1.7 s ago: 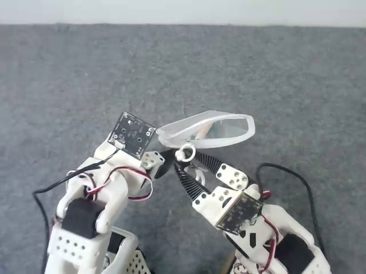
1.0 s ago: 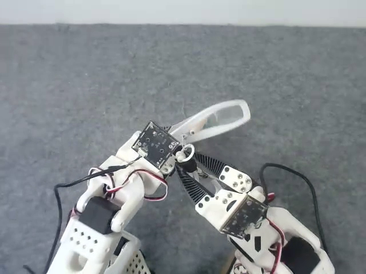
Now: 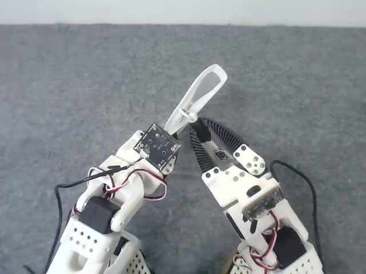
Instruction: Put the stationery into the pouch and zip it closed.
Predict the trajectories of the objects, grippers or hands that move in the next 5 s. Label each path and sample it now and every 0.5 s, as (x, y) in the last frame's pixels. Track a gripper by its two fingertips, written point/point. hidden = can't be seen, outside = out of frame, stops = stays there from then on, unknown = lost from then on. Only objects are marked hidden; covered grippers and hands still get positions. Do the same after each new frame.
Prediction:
right gripper: (190, 127)/(200, 118) (204, 103)/(214, 96) (205, 102)/(217, 96) (197, 117)/(213, 109) (192, 118)/(207, 111) (191, 111)/(199, 106) (196, 102)/(203, 98) (201, 105)/(215, 97) (194, 121)/(215, 108) (188, 129)/(205, 117) (186, 128)/(200, 119)

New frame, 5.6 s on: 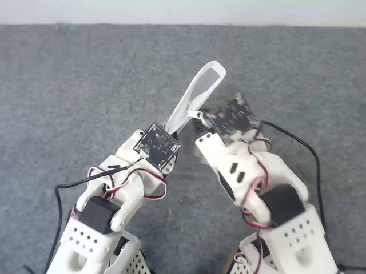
white mesh zipper pouch: (194, 98) (196, 96) (195, 96) (188, 105) (180, 107) (178, 103) (174, 100) (171, 99) stops
left gripper: (172, 124)/(176, 127) (173, 123)/(177, 126) (171, 123)/(175, 126) (165, 123)/(188, 135) (162, 119)/(182, 127) (160, 117)/(171, 119) (153, 115)/(164, 117) (150, 112)/(160, 115) stops
right gripper: (193, 112)/(200, 109) (205, 96)/(211, 92) (208, 91)/(214, 87) (193, 105)/(199, 102) (185, 113)/(191, 110) (184, 116)/(193, 110) (179, 120)/(192, 108) (173, 124)/(188, 110) (172, 122)/(191, 103) (169, 115)/(190, 96) (166, 110)/(184, 95)

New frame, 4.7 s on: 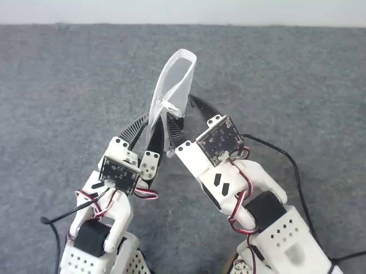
white mesh zipper pouch: (171, 99) (171, 99) (171, 99) (172, 100) (174, 102) (177, 103) (182, 104) (184, 104) (171, 102) (156, 99) (140, 96)
left gripper: (150, 112)/(160, 115) (150, 112)/(160, 115) (150, 113)/(160, 116) (152, 114)/(162, 117) (154, 115)/(163, 118) (154, 115)/(163, 119) (157, 116)/(166, 120) (158, 116)/(167, 120) (145, 116)/(155, 117) (129, 114)/(139, 114) (112, 113)/(124, 110)
right gripper: (168, 112)/(189, 94) (165, 109)/(181, 95) (169, 107)/(176, 102) (183, 92)/(189, 87) (196, 77)/(203, 71) (208, 69)/(215, 66) (228, 62)/(237, 59) (234, 61)/(243, 59) (229, 72)/(243, 68) (222, 84)/(243, 78) (215, 97)/(243, 88)

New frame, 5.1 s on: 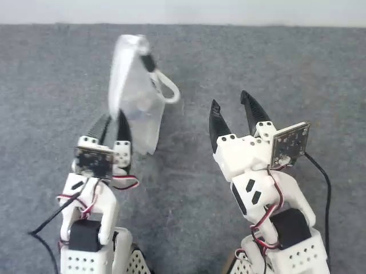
white mesh zipper pouch: (137, 96) (173, 110) (185, 126) (174, 167) (171, 177) stops
left gripper: (109, 113)/(121, 109) (142, 121)/(164, 132) (152, 129)/(181, 147) (143, 133)/(177, 149) (121, 121)/(133, 125) (113, 116)/(118, 116) (111, 112)/(115, 113) (106, 123)/(109, 123) (107, 139)/(110, 139) (109, 151)/(113, 151) (112, 167)/(116, 167)
right gripper: (214, 99)/(243, 90) (214, 100)/(243, 90) (214, 99)/(243, 90) (214, 99)/(243, 90) (213, 100)/(223, 98) (214, 94)/(218, 94) (229, 103)/(233, 102) (236, 130)/(240, 129) (234, 150)/(238, 150) (244, 154)/(248, 153) (253, 173)/(257, 172)

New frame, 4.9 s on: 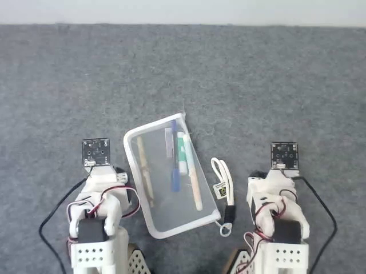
right gripper: (253, 172)/(257, 171) (254, 177)/(257, 176) (254, 182)/(258, 181) (254, 187)/(258, 186) stops

